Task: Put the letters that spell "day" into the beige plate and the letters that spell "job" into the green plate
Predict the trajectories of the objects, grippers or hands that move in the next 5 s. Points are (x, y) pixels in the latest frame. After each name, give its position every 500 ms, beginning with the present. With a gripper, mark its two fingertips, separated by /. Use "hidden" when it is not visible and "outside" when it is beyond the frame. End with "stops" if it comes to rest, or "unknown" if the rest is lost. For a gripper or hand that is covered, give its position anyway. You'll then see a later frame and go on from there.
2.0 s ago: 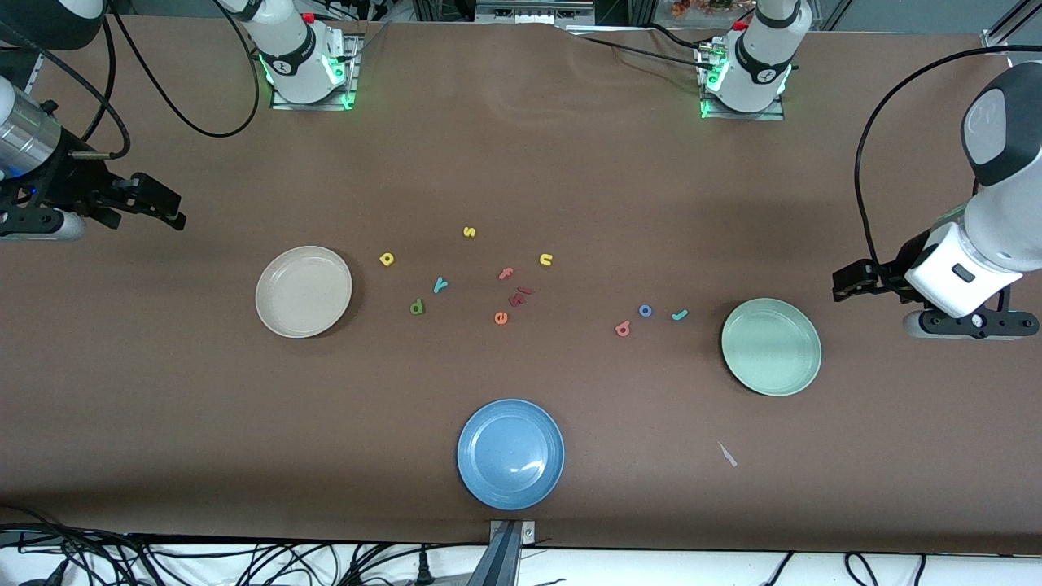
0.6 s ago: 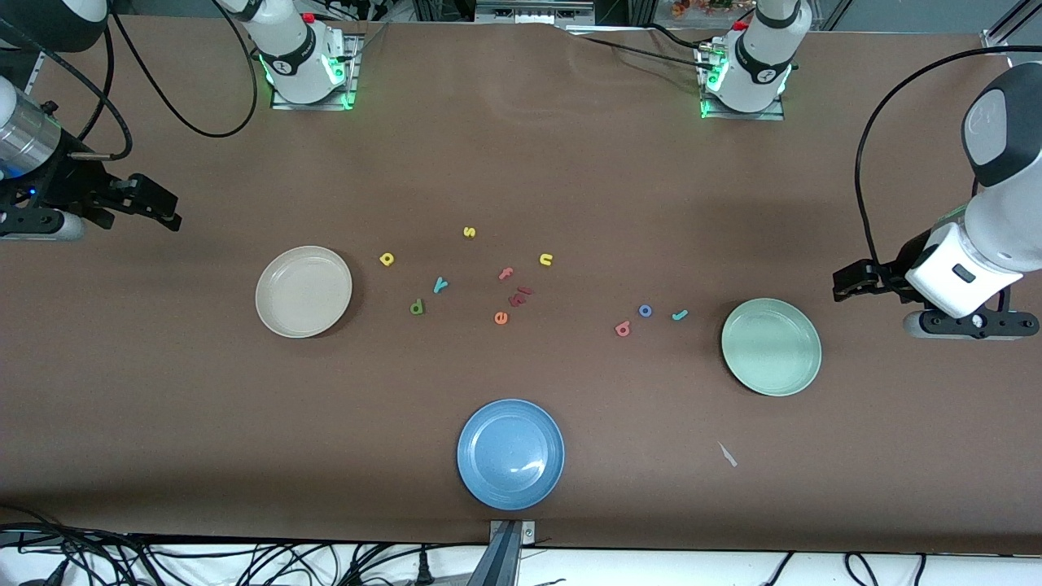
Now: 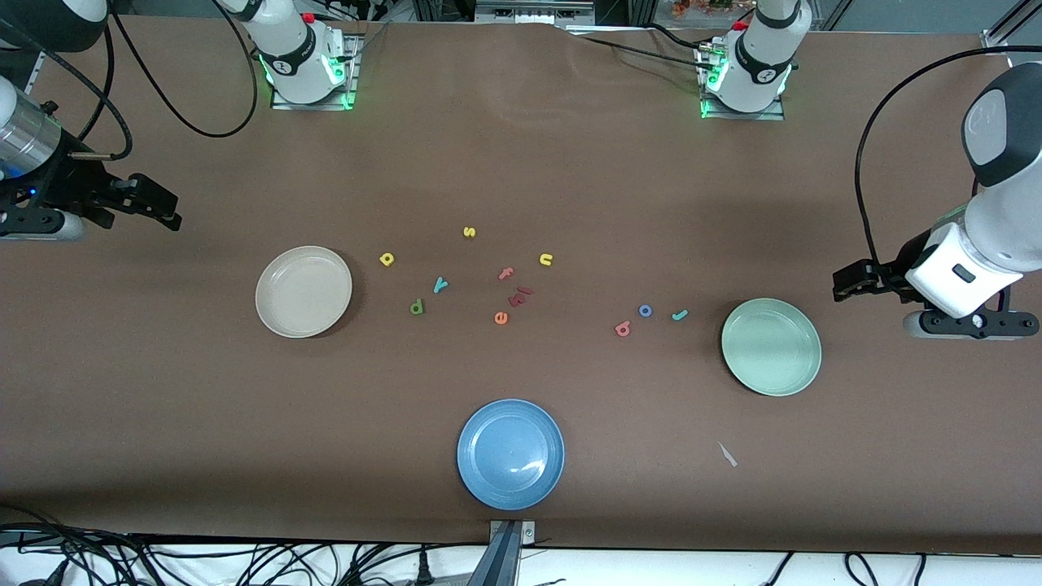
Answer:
robot's right gripper: (115, 224)/(176, 225) (116, 223)/(177, 224) (116, 222)/(177, 224) (116, 222)/(177, 224) (116, 222)/(177, 223) (116, 222)/(177, 223) (116, 222)/(177, 223) (116, 222)/(177, 223) (116, 222)/(177, 223) (116, 222)/(177, 223) (140, 232)/(199, 233)

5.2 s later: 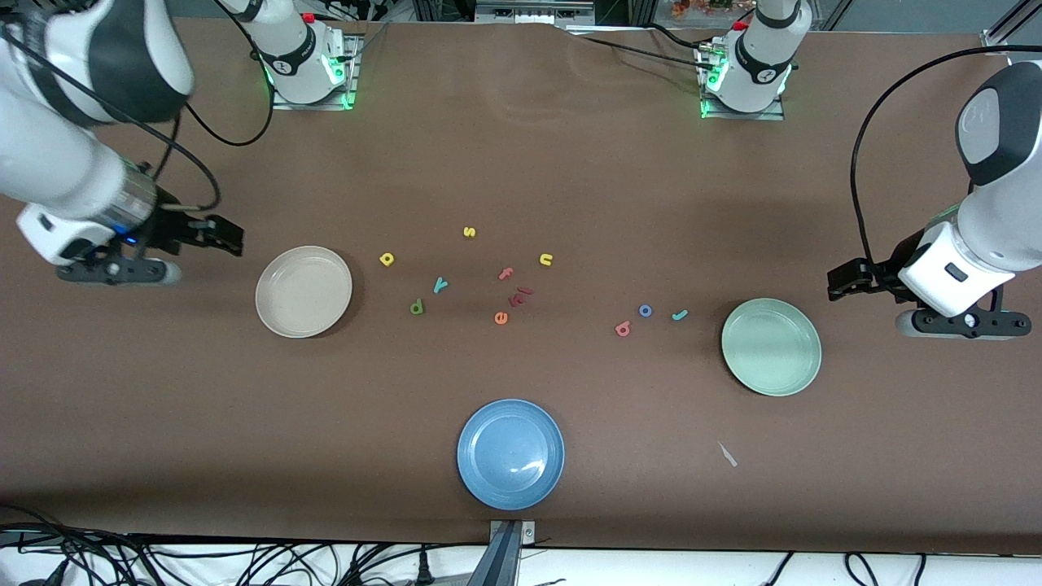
green letter d: (417, 306) (417, 306) (417, 306) hidden hidden hidden hidden hidden hidden (306, 283) (306, 283)
robot's left gripper: (831, 294)/(892, 297) (831, 294)/(892, 297) (827, 293)/(888, 296) (754, 284)/(808, 291) (671, 306)/(712, 312) (656, 314)/(690, 320) (665, 317)/(693, 323) (670, 316)/(688, 320) (671, 306)/(688, 310) (670, 308)/(688, 312) (671, 316)/(683, 319)
robot's right gripper: (181, 250)/(238, 251) (316, 287)/(361, 304) (387, 308)/(411, 327) (409, 302)/(429, 321) (410, 298)/(430, 317) (414, 302)/(427, 316) (416, 305)/(425, 314) (395, 306)/(406, 315) (312, 287)/(325, 294) (297, 276)/(318, 286) (311, 261)/(352, 273)

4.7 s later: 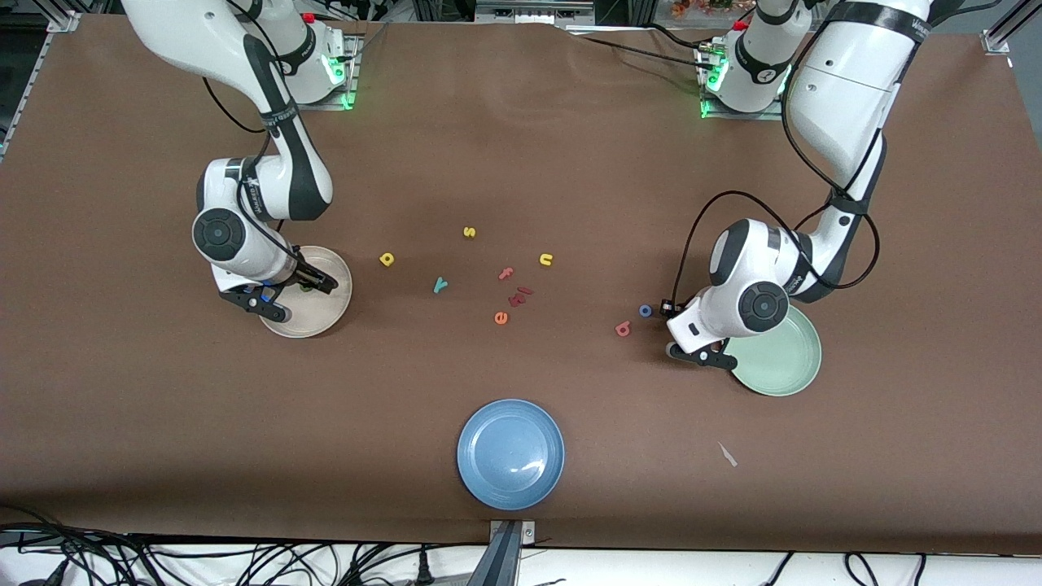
yellow letter a: (386, 259) (386, 259) (386, 259) hidden hidden hidden hidden hidden (332, 275) stops
robot's left gripper: (669, 314)/(686, 318) (673, 316)/(682, 318) (675, 315)/(681, 317) (738, 306)/(745, 307) (803, 322)/(809, 323) (782, 337)/(807, 340) (674, 318)/(717, 315) (633, 318)/(659, 311) (629, 314)/(650, 308) (632, 313)/(649, 308) (638, 315)/(649, 312)
robot's right gripper: (291, 271)/(323, 286) (337, 254)/(378, 264) (361, 252)/(391, 262) (371, 255)/(396, 265) (381, 259)/(392, 264) (361, 261)/(374, 265) (322, 273)/(335, 277) (316, 275)/(354, 286) (382, 268)/(417, 285) (422, 276)/(447, 291) (430, 278)/(450, 291)

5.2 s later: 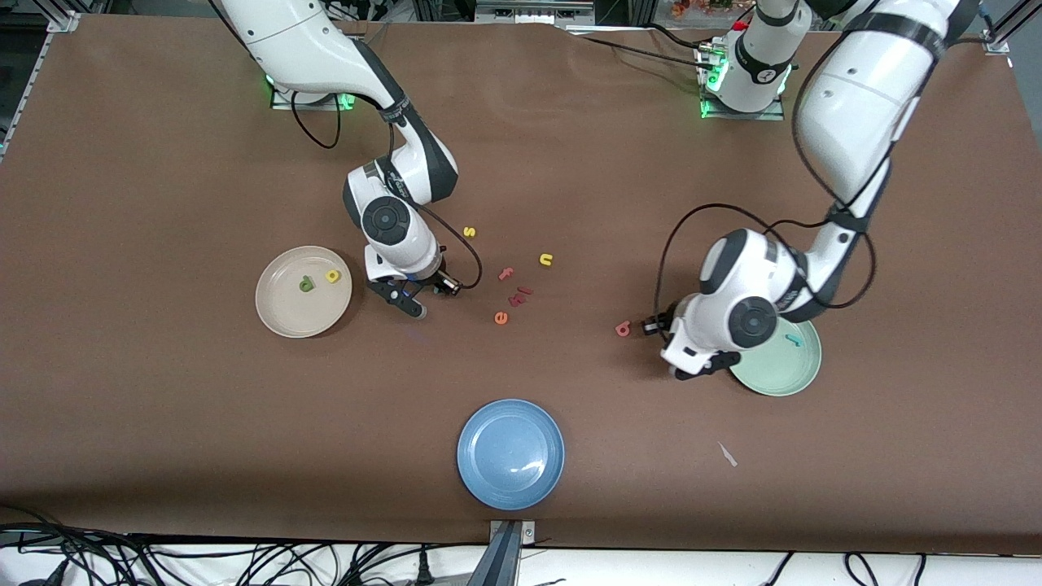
red letter b: (622, 327) (622, 327) (622, 327) (622, 327) (622, 327) hidden hidden hidden hidden hidden (770, 319)
robot's left gripper: (652, 320)/(663, 317) (752, 321)/(763, 319) (748, 337)/(766, 335) (689, 334)/(731, 326) (609, 325)/(649, 319) (607, 333)/(635, 330) (604, 330)/(629, 328) (610, 331)/(629, 330) (615, 333)/(628, 332) (696, 324)/(709, 324) (764, 315)/(777, 316)
robot's right gripper: (432, 279)/(449, 290) (437, 282)/(446, 287) (397, 284)/(407, 289) (302, 289)/(313, 291) (267, 289)/(292, 292) (242, 289)/(289, 290) (191, 262)/(248, 260) (155, 228)/(213, 227) (120, 207)/(179, 207) (125, 203)/(184, 204) (128, 195)/(186, 196)

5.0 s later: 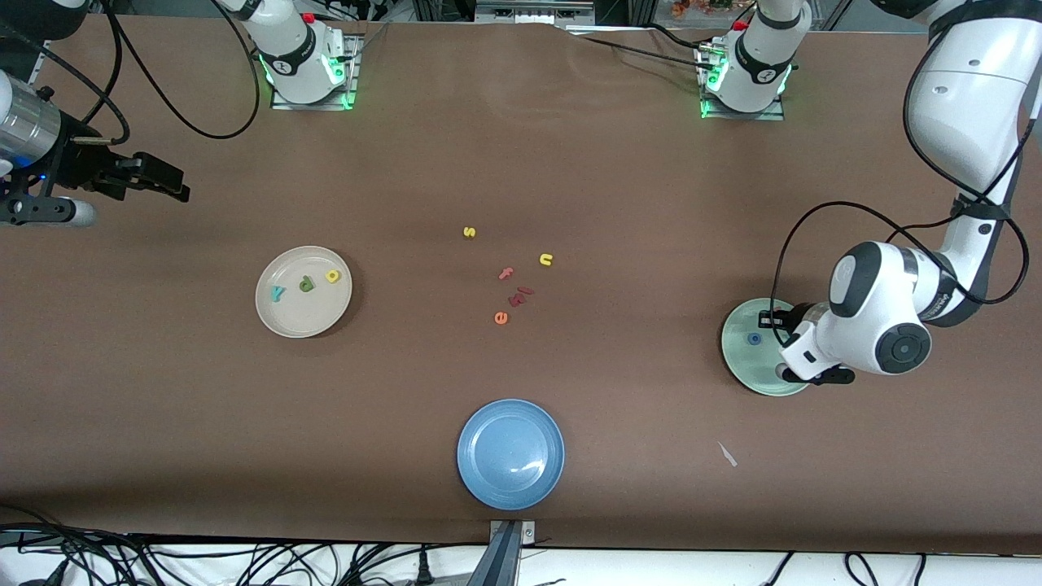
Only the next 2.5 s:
robot's left gripper: (764, 315)/(777, 316) (769, 330)/(797, 331) (815, 347)/(871, 349) (836, 330)/(900, 332) (838, 313)/(899, 319) (840, 308)/(901, 314)

